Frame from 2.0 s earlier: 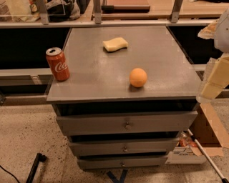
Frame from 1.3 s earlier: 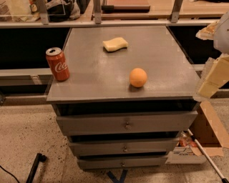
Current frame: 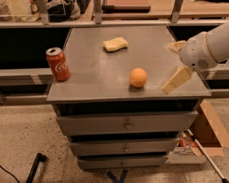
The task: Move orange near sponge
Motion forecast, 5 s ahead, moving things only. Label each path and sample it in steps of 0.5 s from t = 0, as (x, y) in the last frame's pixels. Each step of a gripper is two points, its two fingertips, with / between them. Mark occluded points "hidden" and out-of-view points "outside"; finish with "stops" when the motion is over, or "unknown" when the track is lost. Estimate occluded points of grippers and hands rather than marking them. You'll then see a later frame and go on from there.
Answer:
orange: (138, 78) (138, 78) (138, 78) (138, 78) (138, 78) (138, 78) (138, 78) (138, 78) (137, 78) (138, 70) (139, 63)
robot gripper: (166, 47)/(161, 91) (158, 47)/(153, 89) (155, 48)/(148, 91) (151, 50)/(142, 92) (146, 52)/(136, 93) (144, 56)/(135, 96) (142, 59)/(133, 96) (138, 65)/(129, 91) (135, 69)/(128, 86) (135, 61)/(129, 79) (136, 54)/(130, 71)

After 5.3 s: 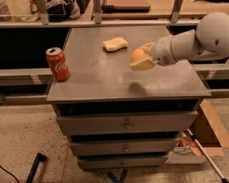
orange: (139, 58) (141, 44) (140, 37) (138, 34) (136, 35) (134, 39) (133, 41) (131, 42) (129, 43) (127, 44) (123, 45)
robot gripper: (137, 49)/(131, 66) (140, 36)/(133, 52) (140, 29)/(131, 43) (138, 26)/(129, 40) (137, 26)/(127, 41) (134, 31)/(125, 45) (133, 33)/(124, 46) (132, 34)/(122, 48) (130, 35)/(120, 49) (128, 36)/(118, 50) (125, 37)/(115, 50)

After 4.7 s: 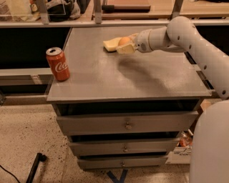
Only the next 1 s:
orange: (126, 44) (122, 46) (120, 49)
robot gripper: (127, 36)/(117, 50) (126, 36)/(114, 52) (129, 34)/(111, 58)

